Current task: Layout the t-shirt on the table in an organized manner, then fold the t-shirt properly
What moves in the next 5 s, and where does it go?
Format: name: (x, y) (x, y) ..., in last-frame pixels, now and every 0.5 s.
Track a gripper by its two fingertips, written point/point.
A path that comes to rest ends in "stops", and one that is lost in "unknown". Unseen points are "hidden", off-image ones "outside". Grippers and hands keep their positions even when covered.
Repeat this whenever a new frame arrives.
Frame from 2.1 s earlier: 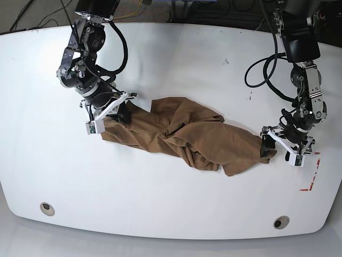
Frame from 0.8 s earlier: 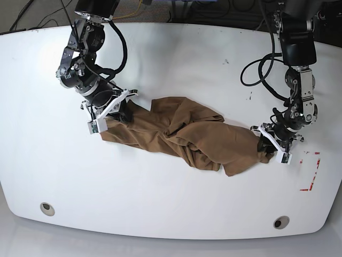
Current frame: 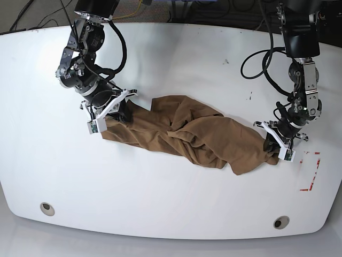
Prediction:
brown t-shirt: (191, 134) (192, 134) (191, 134) (191, 134) (191, 134) (192, 134) (191, 133) (184, 129) (175, 125) stops
robot's left gripper: (268, 152)/(267, 152) (277, 150)/(266, 147) (294, 157)/(276, 154) (291, 164)/(270, 162) (273, 159)/(252, 154) (266, 153)/(260, 151) (269, 159)/(264, 157) (293, 168)/(292, 168) (300, 174)/(298, 174) (278, 176)/(250, 167) (267, 174)/(242, 168)
robot's right gripper: (128, 122)/(128, 123) (127, 122)/(127, 122) (127, 120)/(127, 120) (127, 120)/(127, 120) (127, 120)/(127, 120) (127, 120)/(127, 120) (127, 120)/(127, 120) (106, 131)/(106, 131) (93, 140)/(93, 140) (102, 137)/(101, 137) (105, 136)/(104, 136)

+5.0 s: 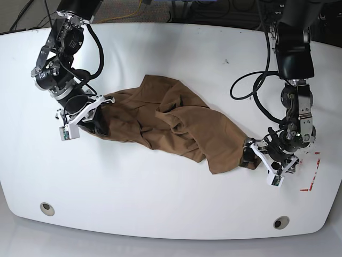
brown t-shirt: (176, 124) (176, 124) (176, 124) (177, 125) (183, 132) (190, 139) (188, 161) (181, 191) (167, 212) (156, 220) (159, 219)
robot's left gripper: (266, 175)/(242, 168) (249, 164)/(227, 154) (243, 154)/(232, 148) (246, 153)/(245, 152) (263, 159)/(261, 159) (283, 183)/(281, 182) (295, 212)/(293, 212) (301, 233)/(299, 232) outside outside outside
robot's right gripper: (104, 136)/(104, 136) (105, 136)/(105, 136) (105, 136)/(105, 136) (105, 135)/(105, 135) (105, 134)/(105, 134) (100, 148)/(100, 148) (79, 179)/(79, 179) (60, 202)/(59, 202) (39, 229)/(39, 229) (19, 251)/(19, 251) (27, 255)/(27, 255)

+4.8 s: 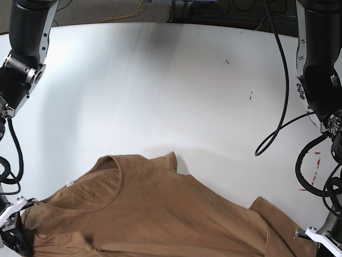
brown t-shirt: (160, 218) (157, 220) (156, 222) (166, 215) (183, 184) (191, 142) (190, 116) (188, 99) (193, 88) stops
robot's left gripper: outside outside outside outside (311, 220)/(309, 219) (314, 165)/(312, 165) (316, 119)/(315, 118) (312, 90)/(311, 89) (317, 70)/(312, 67) (325, 70)/(308, 61) outside/(328, 86)
robot's right gripper: (26, 255)/(25, 255) (25, 253)/(24, 253) (24, 250)/(24, 250) (34, 244)/(33, 245) (51, 200)/(51, 201) (67, 151)/(66, 151) (94, 96)/(94, 96) (104, 71)/(99, 72) (107, 57)/(92, 61) (101, 72)/(86, 74) (95, 99)/(78, 102)

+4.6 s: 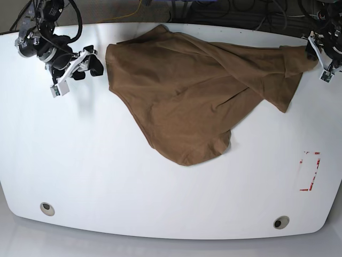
robot's left gripper: (327, 71)/(310, 62) outside/(333, 96) (322, 131)/(304, 123) (300, 127)/(283, 120) (284, 117)/(268, 110) (284, 114)/(268, 107) (287, 113)/(272, 105) (284, 112)/(274, 107) (280, 109)/(278, 108) (281, 124)/(279, 123) (282, 121)/(280, 120)
robot's right gripper: (100, 76)/(85, 79) (97, 104)/(81, 107) (109, 115)/(93, 118) (110, 115)/(95, 118) (110, 111)/(94, 114) stops

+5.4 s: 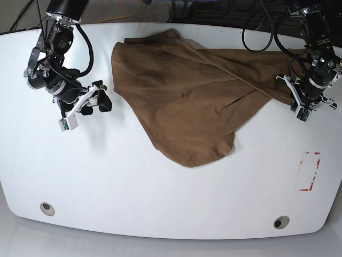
brown t-shirt: (199, 87) (205, 89) (208, 88) (209, 85) (209, 85) (209, 85) (209, 85) (209, 85) (209, 86) (203, 87) (189, 91)
robot's left gripper: (295, 113)/(293, 112) (315, 90)/(313, 89) (303, 58)/(301, 57) (296, 34)/(294, 33) (298, 38)/(290, 35) (298, 44)/(287, 39) (299, 44)/(287, 39) (299, 44)/(287, 39) (300, 49)/(288, 43) (300, 52)/(288, 47) (300, 60)/(288, 54)
robot's right gripper: (108, 111)/(92, 114) (108, 111)/(92, 113) (114, 111)/(98, 112) (116, 111)/(100, 112) (123, 124)/(106, 124) (142, 142)/(123, 141) (169, 137)/(151, 137) (182, 134)/(164, 135) (191, 130)/(176, 131) (161, 136)/(161, 136) (131, 138)/(131, 138)

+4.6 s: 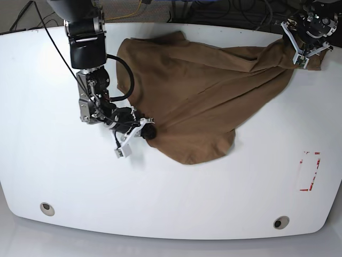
brown t-shirt: (201, 87) (186, 92) (170, 96) (164, 98) stops
robot's left gripper: (300, 53)/(288, 48) (299, 62)/(288, 56) (299, 66)/(287, 60) (298, 65)/(286, 59) (307, 77)/(295, 73) (308, 94)/(295, 90) (309, 99)/(296, 96) (311, 97)/(298, 93) (300, 95)/(288, 91) stops
robot's right gripper: (154, 138)/(153, 138) (126, 139)/(125, 139) (104, 137)/(103, 137) (102, 136)/(102, 136) (111, 139)/(103, 137) (114, 144)/(99, 143) (114, 144)/(94, 145) (106, 112)/(86, 113) (81, 97)/(62, 94) (88, 73)/(70, 71) (93, 67)/(76, 65)

